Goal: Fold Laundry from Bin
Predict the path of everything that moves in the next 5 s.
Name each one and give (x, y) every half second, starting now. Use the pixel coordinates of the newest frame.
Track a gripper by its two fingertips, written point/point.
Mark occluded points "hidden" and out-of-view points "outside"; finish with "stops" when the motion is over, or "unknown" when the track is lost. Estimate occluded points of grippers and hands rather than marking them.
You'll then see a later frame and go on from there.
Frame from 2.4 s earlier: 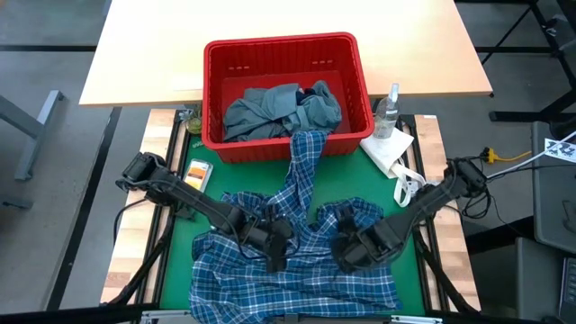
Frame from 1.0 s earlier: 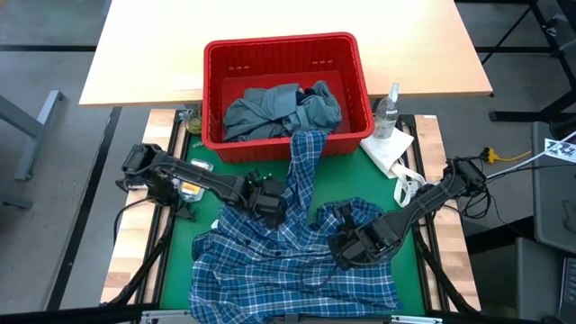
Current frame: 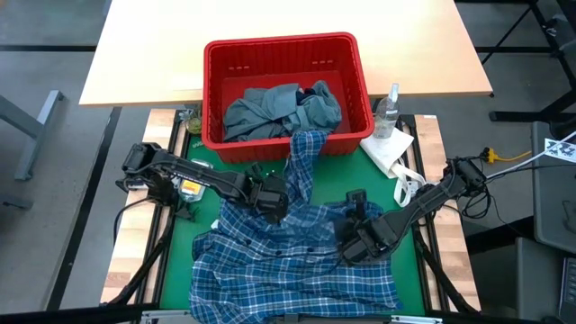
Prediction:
blue plaid shirt: (292, 253) (293, 247) (294, 240) stops
left gripper: (279, 206)/(276, 203) (271, 188)/(268, 185) (265, 176)/(262, 173) (263, 167)/(260, 165) stops
right gripper: (335, 227)/(334, 230) (337, 205)/(336, 209) (321, 183)/(321, 186) (312, 161)/(312, 165) (309, 157)/(309, 165) (315, 153)/(315, 168) (331, 160)/(331, 175) (346, 166)/(347, 183) (362, 173)/(364, 190) (360, 172)/(362, 189) (360, 172)/(363, 184)

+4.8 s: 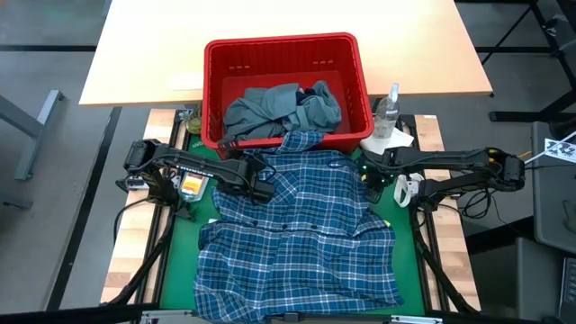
left gripper: (265, 169)/(261, 164) (265, 169)/(261, 164) (265, 169)/(261, 164) (265, 169)/(262, 164) (269, 172)/(260, 162) (265, 189)/(255, 177) (259, 209)/(250, 196) (255, 228)/(246, 216) (254, 248)/(246, 237) (253, 268)/(245, 258) (254, 274)/(246, 264)
right gripper: (359, 171)/(362, 188) (364, 171)/(365, 176) (370, 153)/(371, 157) (369, 153)/(370, 157) (367, 152)/(370, 163) (368, 163)/(370, 177) (369, 178)/(370, 192) (367, 200)/(368, 214) (364, 233)/(364, 245) (360, 267)/(359, 276) (362, 274)/(361, 283)

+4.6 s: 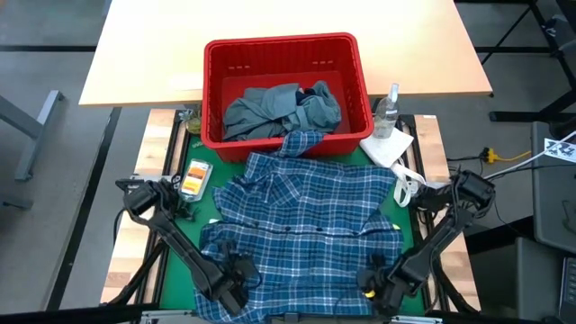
left gripper: (253, 272)/(245, 262) (254, 274)/(246, 265) (242, 300)/(231, 288) (215, 313)/(204, 300) (211, 298)/(195, 284) (213, 295)/(198, 282) (209, 293)/(203, 286) (212, 302)/(208, 298) (226, 304)/(222, 301) (237, 283)/(233, 280) (259, 260)/(255, 257)

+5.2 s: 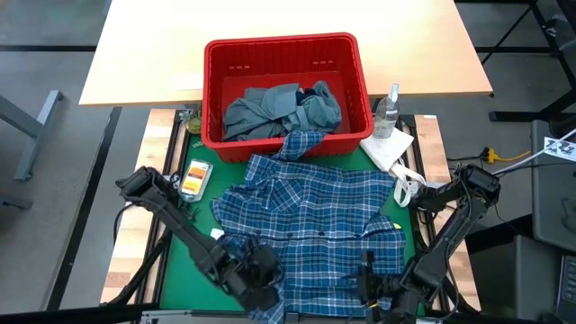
left gripper: (267, 251)/(264, 248) (288, 226)/(285, 222) (289, 219)/(287, 215) stops
right gripper: (356, 276)/(356, 291) (343, 280)/(343, 296) (325, 292)/(325, 308) (312, 305)/(313, 319) (304, 311)/(306, 322) (303, 307)/(304, 322) (300, 306)/(302, 321) (299, 305)/(301, 320) (299, 304)/(301, 319) (299, 307)/(301, 317) (300, 309)/(301, 316)

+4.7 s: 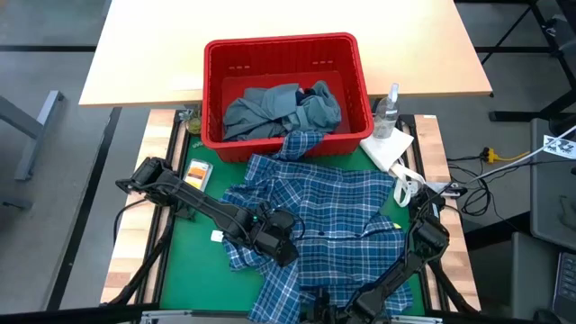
left gripper: (289, 221)/(286, 217) (288, 221)/(286, 217) (288, 221)/(285, 218) (285, 221)/(283, 218) (283, 218)/(280, 215) (283, 217)/(280, 213) (283, 217)/(280, 213) (283, 217)/(280, 213) (283, 217)/(280, 213) (278, 221)/(275, 217) (266, 231)/(263, 227)
right gripper: (300, 310)/(301, 315) (300, 309)/(301, 316) (300, 308)/(301, 318) (301, 302)/(302, 317) (299, 302)/(299, 318) (297, 301)/(298, 318) (297, 299)/(298, 316) (296, 299)/(296, 314) (295, 301)/(295, 310) (299, 294)/(299, 297) (309, 272)/(309, 276)

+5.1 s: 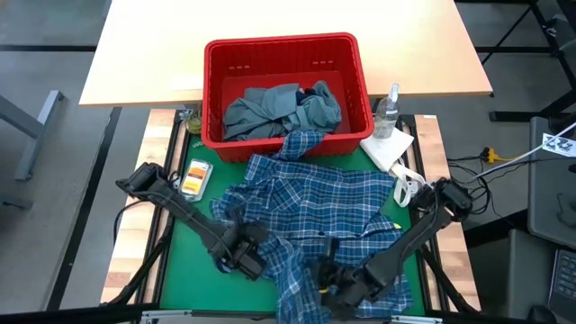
left gripper: (264, 233)/(261, 229) (250, 245)/(248, 241) (248, 243)/(245, 239) (252, 245)/(243, 232) (245, 254)/(235, 241) (242, 257)/(232, 244) stops
right gripper: (311, 268)/(311, 272) (311, 247)/(310, 250) (303, 236)/(302, 239) (304, 230)/(303, 245) (320, 279)/(319, 294) (328, 307)/(326, 319) (328, 313)/(326, 322) (322, 310)/(320, 322) (320, 301)/(316, 315) (321, 302)/(317, 314) (320, 306)/(318, 310)

